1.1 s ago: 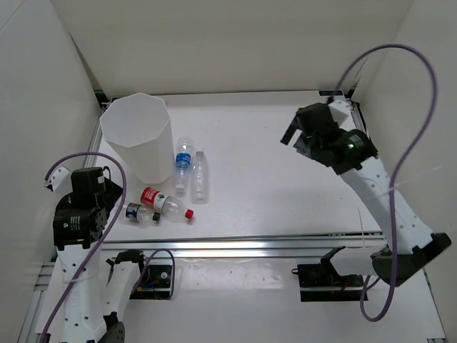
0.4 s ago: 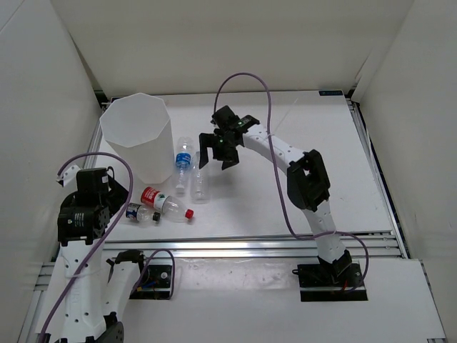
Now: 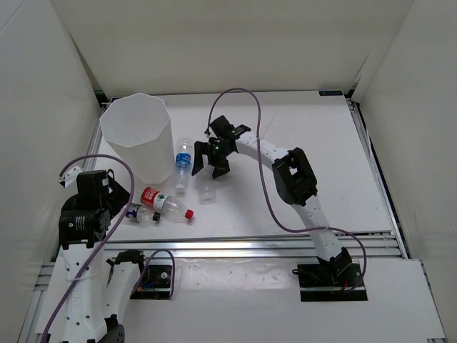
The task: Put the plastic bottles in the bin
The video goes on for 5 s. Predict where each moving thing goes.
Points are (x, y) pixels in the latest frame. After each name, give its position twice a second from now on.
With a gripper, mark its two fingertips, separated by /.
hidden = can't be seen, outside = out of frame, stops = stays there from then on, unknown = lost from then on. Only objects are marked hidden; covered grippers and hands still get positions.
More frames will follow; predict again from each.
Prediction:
clear unlabeled bottle: (206, 179) (206, 143) (177, 94) (159, 83) hidden hidden hidden hidden hidden hidden hidden
small black-capped bottle: (141, 213) (141, 213) (141, 213) (141, 213) (141, 213) (141, 214) (137, 219) (102, 170) hidden (146, 127) hidden
robot's left gripper: (100, 217)/(121, 196) (96, 218)/(117, 197) (104, 227)/(124, 206) (107, 225)/(128, 206) (115, 224)/(132, 202) (126, 228)/(138, 206) (132, 230)/(138, 214) (95, 175)/(96, 154) (109, 110)/(127, 91) (117, 187)/(126, 164) (154, 210)/(167, 190)
robot's right gripper: (193, 175)/(212, 178) (210, 170)/(218, 172) (165, 71)/(171, 71) (151, 89)/(157, 89) (163, 100)/(182, 95) (210, 84)/(229, 83) (243, 85)/(260, 90) (252, 85)/(267, 93) (248, 86)/(261, 97) (253, 90)/(267, 100) (250, 95)/(264, 104)

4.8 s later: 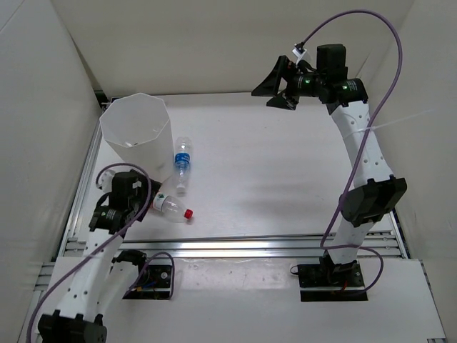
red-labeled bottle: (166, 204) (166, 204) (148, 171) (137, 133) (147, 131) (152, 133) stops
blue-labeled bottle: (183, 164) (183, 164) (183, 164) (183, 164) (183, 164) (183, 164) (183, 165) (189, 164) (173, 91) (149, 86) (138, 131)
robot's left gripper: (147, 205)/(159, 184) (155, 212)/(168, 194) (150, 197)/(158, 184) (94, 97)/(115, 76) (72, 130)/(96, 107) (96, 182)/(120, 162) (98, 198)/(119, 176) (98, 205)/(117, 182) (99, 210)/(118, 188) (98, 193)/(125, 176) (96, 192)/(120, 174)
robot's right gripper: (252, 93)/(266, 103) (250, 97)/(264, 106) (250, 97)/(265, 106) (248, 96)/(262, 106) (244, 100)/(257, 111) (205, 145)/(218, 156) (179, 156)/(190, 167) (191, 166)/(196, 171) (180, 85)/(184, 89) (140, 93)/(154, 90) (237, 47)/(251, 59)

